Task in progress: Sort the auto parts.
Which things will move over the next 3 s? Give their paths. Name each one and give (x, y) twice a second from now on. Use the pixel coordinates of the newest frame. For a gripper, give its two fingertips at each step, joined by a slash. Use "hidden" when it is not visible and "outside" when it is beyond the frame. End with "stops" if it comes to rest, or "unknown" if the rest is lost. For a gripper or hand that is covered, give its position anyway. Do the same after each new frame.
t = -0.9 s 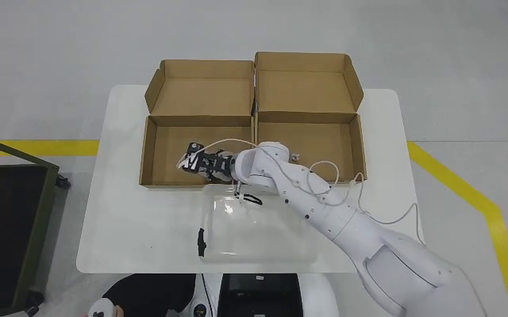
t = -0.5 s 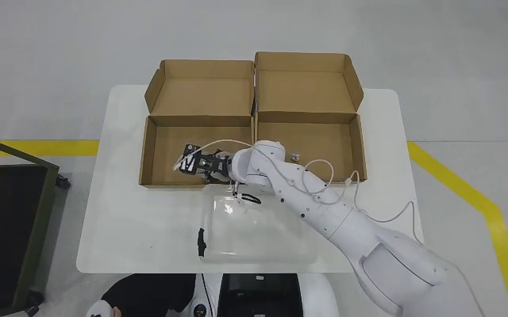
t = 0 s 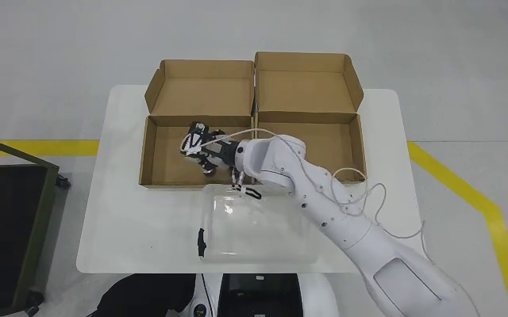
robot's right gripper: (186, 160)/(198, 130) (224, 154)/(262, 105) (280, 155)/(328, 119) (324, 178)/(375, 152) (343, 188)/(396, 165) stops

